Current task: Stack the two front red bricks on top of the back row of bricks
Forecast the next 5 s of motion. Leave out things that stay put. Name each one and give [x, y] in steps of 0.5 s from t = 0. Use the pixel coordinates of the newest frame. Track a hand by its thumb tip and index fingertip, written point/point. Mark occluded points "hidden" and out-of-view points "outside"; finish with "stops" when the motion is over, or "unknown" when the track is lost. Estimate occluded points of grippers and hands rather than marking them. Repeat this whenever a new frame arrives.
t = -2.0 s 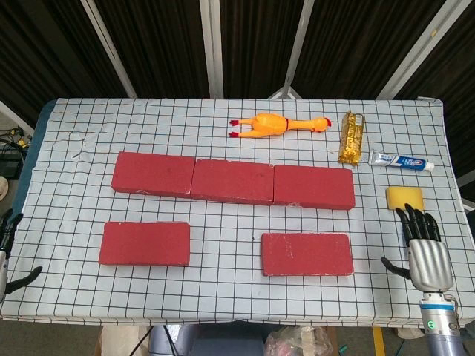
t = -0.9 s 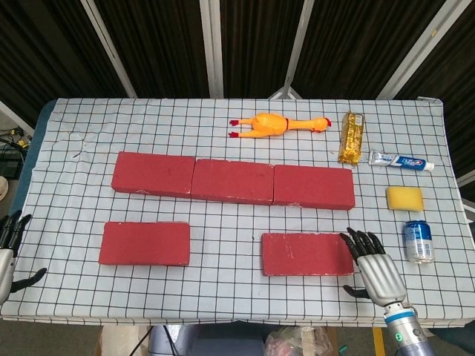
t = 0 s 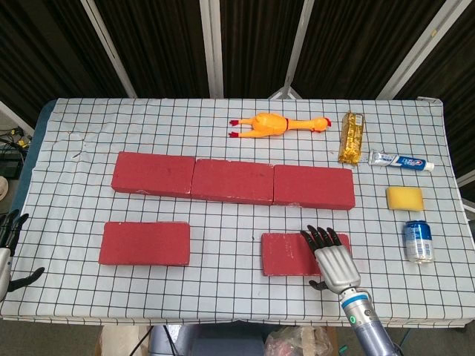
red brick with white scuffs: [307, 254] [307, 254] [307, 252] [309, 252] [311, 240] [309, 203] [281, 173] [271, 174] [268, 176] stops
right robot hand: [310, 282]/[301, 231] [301, 280]/[290, 231] [303, 275]/[291, 227] [304, 275]/[294, 228] [307, 265]/[297, 217] [303, 228]/[295, 179] [276, 196]/[268, 147] [267, 196]/[259, 149] [265, 197]/[256, 152] stops

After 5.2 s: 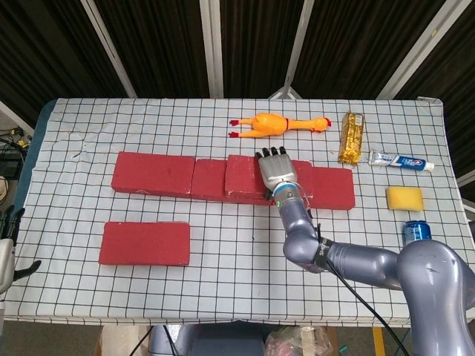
red brick: [145, 243] [145, 243] [145, 243] [145, 243] [145, 243] [145, 243] [145, 243] [145, 243] [145, 242] [151, 231] [156, 202]
left robot hand: [40, 262]/[24, 208] [40, 262]/[24, 208] [40, 260]/[24, 207] [53, 260]/[41, 207] [80, 260]/[76, 207] [103, 260]/[108, 208] [125, 265]/[137, 215] [136, 267]/[149, 219] [138, 266]/[152, 219] [142, 254]/[157, 207] [146, 225]/[163, 178]
right robot hand: [266, 199]/[257, 154] [265, 198]/[257, 152] [275, 198]/[267, 148] [325, 204]/[321, 149] [373, 242]/[381, 185] [388, 270]/[401, 214] [387, 274]/[399, 219] [388, 273]/[400, 218] [389, 272]/[402, 218] stops

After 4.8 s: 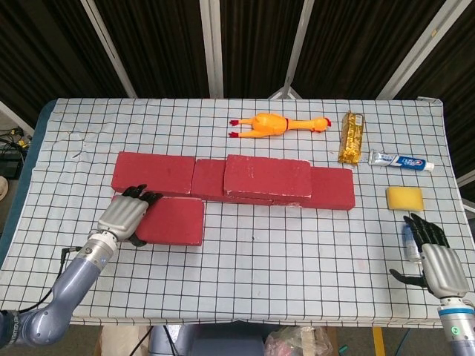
red brick: [156, 220] [156, 182] [165, 172] [172, 169] [176, 168] [179, 169] [182, 169] [183, 170] stops
left robot hand: [145, 243]/[163, 195] [147, 205]/[163, 158] [156, 193]/[171, 149] [163, 189]/[178, 146] [167, 188]/[182, 145] [171, 189]/[185, 146] [174, 188]/[188, 146] [175, 190]/[189, 147] [177, 191]/[191, 148] stops
right robot hand: [390, 270]/[404, 217] [392, 269]/[406, 216] [391, 269]/[406, 216] [392, 268]/[408, 215] [394, 267]/[410, 215] [395, 266]/[412, 214] stops

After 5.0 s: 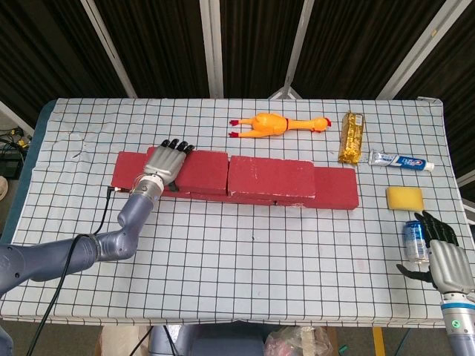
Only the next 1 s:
left robot hand: [179, 190]/[194, 147] [173, 190]/[188, 141] [103, 232]/[107, 180]

